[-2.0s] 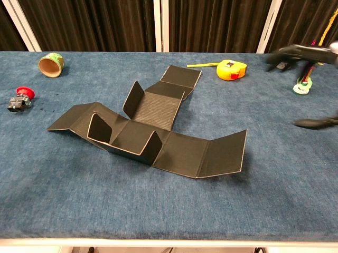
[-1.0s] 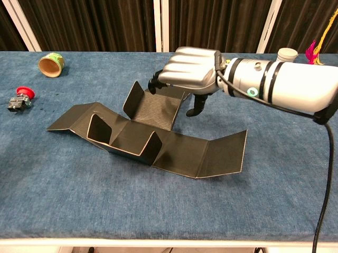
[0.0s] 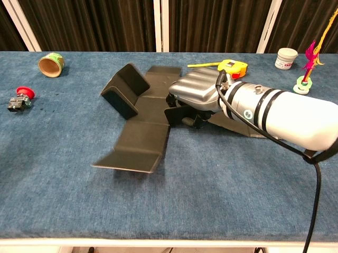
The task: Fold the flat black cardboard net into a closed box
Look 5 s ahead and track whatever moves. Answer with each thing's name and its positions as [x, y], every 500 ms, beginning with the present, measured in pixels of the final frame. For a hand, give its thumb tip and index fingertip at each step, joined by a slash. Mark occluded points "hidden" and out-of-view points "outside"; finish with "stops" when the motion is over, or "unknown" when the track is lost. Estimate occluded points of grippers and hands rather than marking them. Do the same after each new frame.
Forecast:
black cardboard box: [164, 112] [168, 114] [170, 113] [169, 106] [167, 104] [166, 105] [164, 110] [159, 126] [155, 128] [156, 128] [156, 125]
left hand: outside outside outside outside outside outside outside [43, 130]/[57, 68] [86, 125]/[96, 61] [109, 128]/[118, 68] [113, 132]/[124, 81]
right hand: [194, 125]/[172, 107] [243, 130]/[222, 87] [243, 137]/[232, 89] [228, 121]/[219, 77] [224, 116]/[209, 76] [217, 118]/[203, 82] [211, 115]/[197, 82] [207, 119]/[185, 85] [203, 116]/[177, 82] [196, 110]/[159, 78] [188, 100]/[136, 76]

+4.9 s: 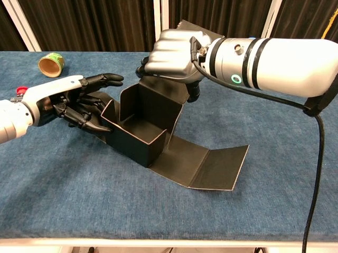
black cardboard box: [158, 125] [148, 122] [143, 120] [135, 114] [99, 65] [82, 36] [85, 41] [100, 66] [118, 101] [128, 118] [129, 119]
left hand: [111, 131]/[123, 79] [119, 137]/[127, 90] [118, 136]/[122, 96] [111, 130]/[112, 96] [71, 75]/[77, 84] [49, 30]/[63, 63] [54, 40]/[65, 59] [68, 73]/[70, 62] [91, 113]/[95, 82] [109, 139]/[112, 101] [112, 144]/[115, 105]
right hand: [190, 101]/[139, 75] [181, 100]/[122, 81] [177, 103]/[116, 74] [178, 93]/[118, 45] [245, 49]/[234, 9] [221, 33]/[214, 0] [164, 39]/[150, 0] [149, 69]/[115, 9] [157, 111]/[123, 73] [162, 135]/[131, 111] [160, 136]/[133, 115]

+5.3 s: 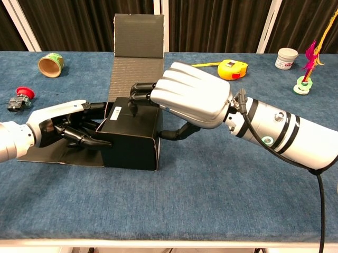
left hand: [111, 145]/[114, 105] [110, 144]/[114, 106] [112, 146]/[113, 107] [111, 144]/[113, 108] [110, 144]/[112, 108] [109, 143]/[111, 108] [108, 140]/[110, 109] [110, 138]/[110, 108] stops
right hand: [158, 134]/[134, 114] [157, 136]/[132, 120] [159, 139]/[133, 122] [158, 141]/[131, 125] [156, 144]/[127, 128] [161, 147]/[127, 127] [168, 149]/[132, 127] [169, 143]/[135, 121] [174, 143]/[142, 120] [175, 146]/[146, 126] [170, 145]/[145, 129]

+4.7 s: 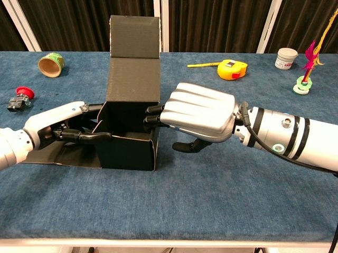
black cardboard box: [125, 120] [124, 119] [124, 118] [131, 115] [137, 113] [137, 113] [137, 112] [133, 105] [131, 75] [151, 41] [160, 59]
left hand: [111, 136]/[110, 106] [110, 136]/[109, 106] [110, 136]/[109, 105] [110, 142]/[114, 108] [101, 143]/[111, 103] [75, 122]/[86, 75] [59, 105]/[68, 54] [49, 100]/[57, 53] [43, 108]/[51, 71] [70, 140]/[73, 106] [81, 78]/[72, 30]
right hand: [173, 146]/[147, 129] [169, 144]/[145, 128] [169, 143]/[145, 128] [183, 138]/[145, 106] [204, 132]/[161, 74] [211, 134]/[195, 67] [180, 144]/[181, 94] [152, 139]/[163, 91] [143, 104]/[163, 68] [169, 61]/[192, 36] [179, 85]/[197, 55]

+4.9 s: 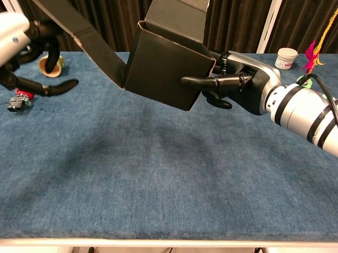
black cardboard box: [161, 55] [154, 74] [151, 84] [151, 92] [150, 100] [150, 112] [151, 113] [147, 110] [149, 98] [154, 93] [160, 93]
left hand: [78, 81]/[63, 29] [95, 67]/[107, 34] [102, 80]/[127, 43] [109, 102]/[137, 69] [115, 126]/[145, 96] [117, 149]/[141, 119] [118, 154]/[140, 127] [119, 149]/[140, 126] [114, 141]/[136, 110] [93, 121]/[118, 81] [83, 116]/[101, 58]
right hand: [182, 81]/[200, 53] [171, 101]/[186, 65] [164, 114]/[177, 74] [163, 123]/[175, 80] [164, 132]/[173, 87] [167, 144]/[171, 96] [168, 147]/[171, 97] [164, 145]/[169, 95] [165, 132]/[173, 84] [168, 124]/[177, 78] [174, 126]/[183, 78]

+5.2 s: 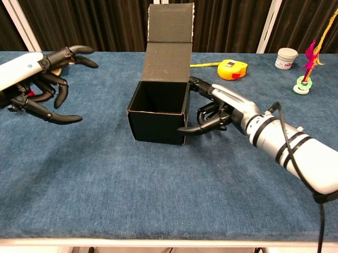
black cardboard box: [162, 95] [166, 96] [166, 96] [166, 96] [168, 92] [168, 91] [156, 104] [145, 110] [131, 111] [128, 116] [129, 116]
left hand: [82, 119]/[94, 51] [107, 128]/[117, 79] [131, 127]/[140, 84] [143, 129]/[146, 90] [145, 125]/[145, 87] [143, 126]/[146, 81] [138, 127]/[139, 87] [125, 126]/[127, 88] [108, 131]/[114, 86] [99, 143]/[106, 94] [71, 143]/[85, 95]
right hand: [177, 130]/[186, 80] [226, 101]/[228, 46] [252, 70]/[247, 23] [257, 73]/[250, 29] [250, 79]/[247, 52] [191, 61]/[196, 46] [137, 59]/[142, 47] [142, 104]/[142, 79] [146, 114]/[144, 82] [137, 118]/[136, 87] [136, 117]/[137, 86]

